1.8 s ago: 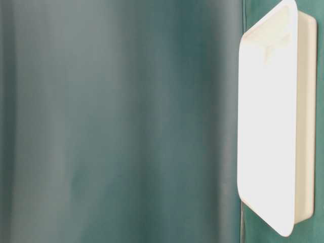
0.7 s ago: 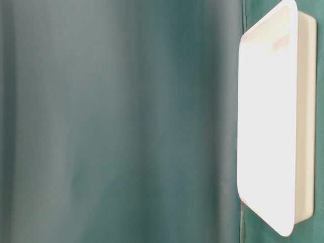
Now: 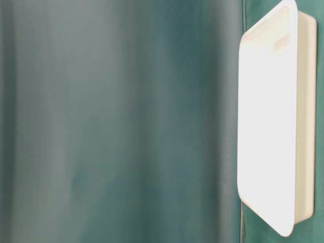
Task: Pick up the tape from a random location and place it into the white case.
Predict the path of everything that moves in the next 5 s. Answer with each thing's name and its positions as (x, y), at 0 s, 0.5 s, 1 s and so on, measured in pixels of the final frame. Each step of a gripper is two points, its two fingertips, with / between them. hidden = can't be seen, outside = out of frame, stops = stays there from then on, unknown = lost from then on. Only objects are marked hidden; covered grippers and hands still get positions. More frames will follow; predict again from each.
left gripper: outside outside outside (80, 171)/(92, 175) (109, 160)/(118, 146) (174, 174)/(169, 144) (224, 192)/(207, 157) (228, 196)/(209, 160) (226, 192)/(208, 157) (294, 189)/(258, 157) outside

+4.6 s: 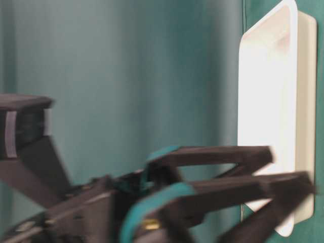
yellow tape roll: hidden hidden hidden hidden hidden hidden hidden (289, 157) (165, 164) (60, 170) (59, 170)
left gripper: (314, 188)/(272, 157) outside outside outside outside outside outside (319, 171)/(301, 159) (178, 180)/(169, 169) (58, 188)/(57, 177) (57, 189)/(56, 178)

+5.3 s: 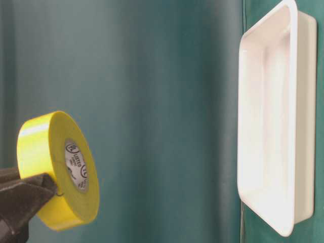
yellow tape roll: (58, 171) (83, 147) (97, 136) (107, 128) (118, 120) (118, 120) (140, 114) (194, 120) (234, 128) (253, 131) (265, 126)
left gripper: (57, 189)/(55, 178) (85, 153)/(83, 148) (101, 136)/(98, 133) (113, 124)/(110, 122) (125, 113)/(122, 111) (125, 112)/(123, 111) (148, 106)/(145, 105) (205, 110)/(202, 111) (247, 120)/(243, 121) (269, 124)/(264, 124) (275, 119)/(267, 122)

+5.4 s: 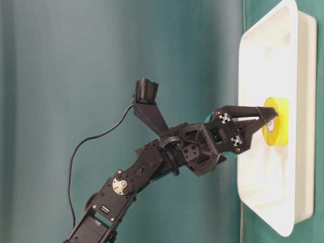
left gripper: (278, 114)/(266, 120) (220, 119)/(214, 119) (186, 124)/(182, 122) (175, 128)/(171, 124) outside outside outside outside outside outside outside

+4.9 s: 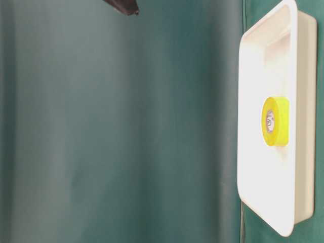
right gripper: (137, 13)/(133, 0) (141, 18)/(138, 0) (194, 14)/(198, 0) (215, 13)/(223, 0) (215, 13)/(223, 0) (230, 14)/(239, 0) (275, 14)/(289, 0) (321, 18)/(323, 0) outside outside outside

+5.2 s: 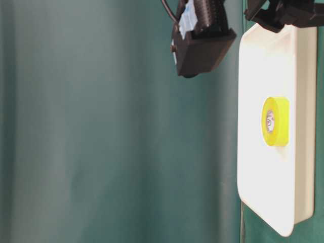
teal tape roll: hidden hidden hidden (205, 21) (133, 18) (133, 18) (133, 18) (133, 21) (147, 32) (151, 36) (148, 49)
right gripper: outside outside outside (214, 11)/(221, 1) (139, 8)/(144, 0) (139, 8)/(144, 0) (139, 8)/(144, 0) (139, 11)/(144, 0) (153, 28)/(157, 21) (158, 36)/(162, 34) (154, 50)/(158, 49)

